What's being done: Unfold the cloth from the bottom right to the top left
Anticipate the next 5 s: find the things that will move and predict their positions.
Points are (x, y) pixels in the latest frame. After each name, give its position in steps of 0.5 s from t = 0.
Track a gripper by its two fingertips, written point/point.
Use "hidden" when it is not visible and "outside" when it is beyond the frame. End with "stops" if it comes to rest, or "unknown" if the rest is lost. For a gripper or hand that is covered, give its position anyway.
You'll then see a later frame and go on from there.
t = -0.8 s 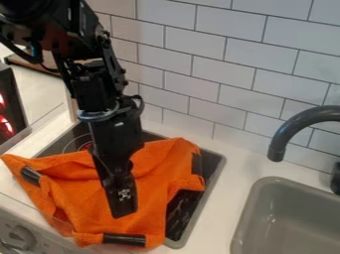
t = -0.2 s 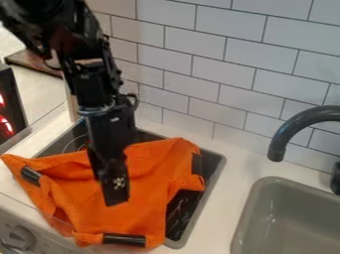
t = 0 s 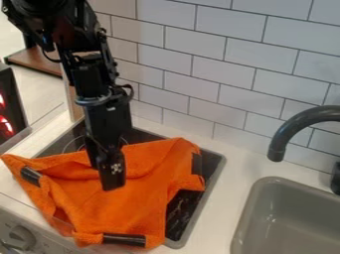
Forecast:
orange cloth with black tape: (109, 190) (109, 190) (109, 190) (109, 190) (109, 190) (109, 191) (108, 191) (108, 191) (107, 188) (106, 180) (105, 176)
black robot gripper: (114, 188)/(97, 168) (120, 178)/(103, 159) (125, 172)/(109, 155) (123, 178)/(108, 161) (122, 181)/(108, 164) (119, 180)/(109, 169) (115, 181)/(109, 176) (112, 172)/(107, 166) (103, 144)/(97, 139) (102, 123)/(97, 118) (103, 114)/(98, 110)

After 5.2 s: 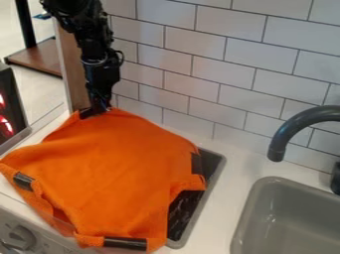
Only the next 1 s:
black robot gripper: (103, 112)/(98, 108) (102, 117)/(97, 112) (102, 125)/(92, 114)

